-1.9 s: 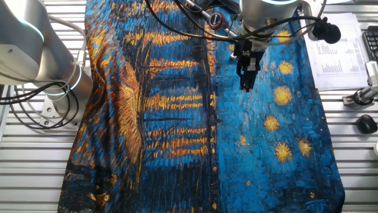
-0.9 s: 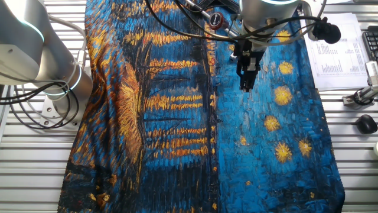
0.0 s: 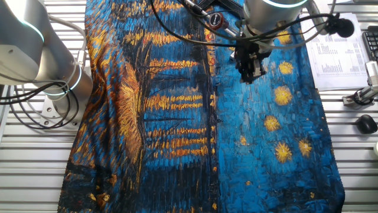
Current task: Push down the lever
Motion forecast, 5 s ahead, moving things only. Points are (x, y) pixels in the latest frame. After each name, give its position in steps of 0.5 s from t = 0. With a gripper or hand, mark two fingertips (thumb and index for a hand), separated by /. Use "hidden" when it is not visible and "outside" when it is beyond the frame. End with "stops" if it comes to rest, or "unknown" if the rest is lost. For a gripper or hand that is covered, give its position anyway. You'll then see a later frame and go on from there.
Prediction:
gripper: (239, 68)/(244, 81) (242, 73)/(242, 73) (246, 65)/(246, 65) (252, 45)/(252, 45) (252, 27)/(252, 27) (249, 20)/(250, 24) (245, 14)/(247, 20) (242, 9)/(247, 20) stops

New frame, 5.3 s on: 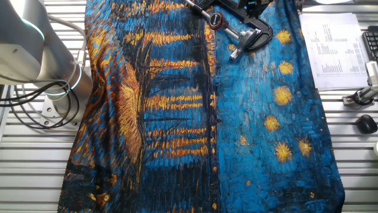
gripper: (241, 9)/(246, 20) (242, 10)/(247, 19) (241, 10)/(247, 18) (242, 9)/(248, 18) (242, 10)/(247, 18) (242, 10)/(247, 18) (238, 5)/(245, 16) (232, 1)/(239, 12) (217, 5)/(229, 20) (217, 3)/(232, 21) (216, 9)/(228, 22)

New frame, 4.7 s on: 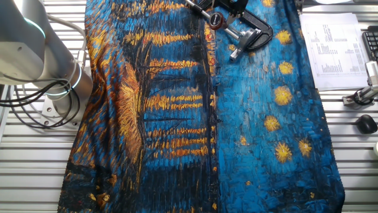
gripper: (215, 5)/(231, 23) (215, 9)/(228, 23) (212, 10)/(228, 27) (211, 16)/(224, 28) (210, 15)/(223, 28) (211, 18)/(220, 27) (211, 18)/(219, 27) (211, 18)/(220, 27) (213, 15)/(222, 24) stops

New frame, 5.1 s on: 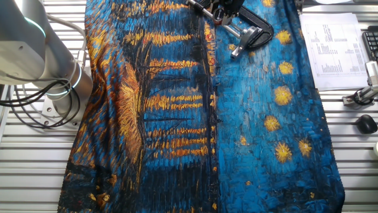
metal lever with red knob: (226, 21) (226, 21) (225, 22) (225, 23) (228, 20) (232, 18) (236, 15) (240, 13) stops
human hand with wristwatch on the right: outside outside (284, 24)/(263, 34) (284, 23)/(262, 35) (285, 22)/(262, 35) (283, 23)/(261, 35) (281, 25)/(261, 35) (278, 27)/(260, 36) (274, 26)/(260, 37) stops
gripper: (215, 14)/(223, 22) (215, 13)/(223, 22) (214, 14)/(223, 23) (213, 17)/(222, 24) (216, 16)/(226, 24) (225, 9)/(235, 17) outside/(241, 8) stops

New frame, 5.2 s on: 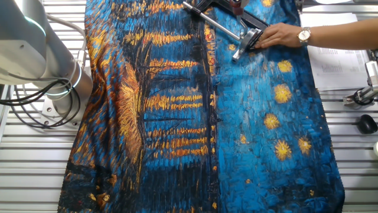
metal lever with red knob: (240, 14) (241, 14) (241, 14) (241, 14) (243, 12) (245, 10) (247, 9) stops
gripper: outside/(242, 5) outside/(243, 5) outside/(244, 4) outside/(244, 5) outside/(244, 5) outside outside outside stops

